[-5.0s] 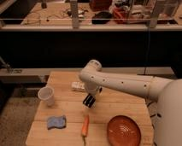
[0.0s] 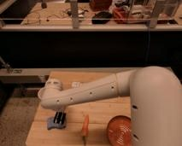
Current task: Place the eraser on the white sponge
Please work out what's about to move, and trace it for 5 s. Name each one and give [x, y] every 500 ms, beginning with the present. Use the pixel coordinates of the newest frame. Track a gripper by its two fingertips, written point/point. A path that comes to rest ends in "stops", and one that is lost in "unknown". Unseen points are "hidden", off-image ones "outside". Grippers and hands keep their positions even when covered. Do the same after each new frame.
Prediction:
robot's right gripper: [60, 110]/[59, 110] [59, 110]/[57, 110] [58, 111]/[57, 111] [57, 112]/[56, 111] [57, 112]/[55, 112] [56, 113]/[55, 112] [56, 112]/[53, 112] [55, 112]/[53, 112] [59, 114]/[49, 111] [65, 116]/[45, 109] [64, 117]/[44, 110]

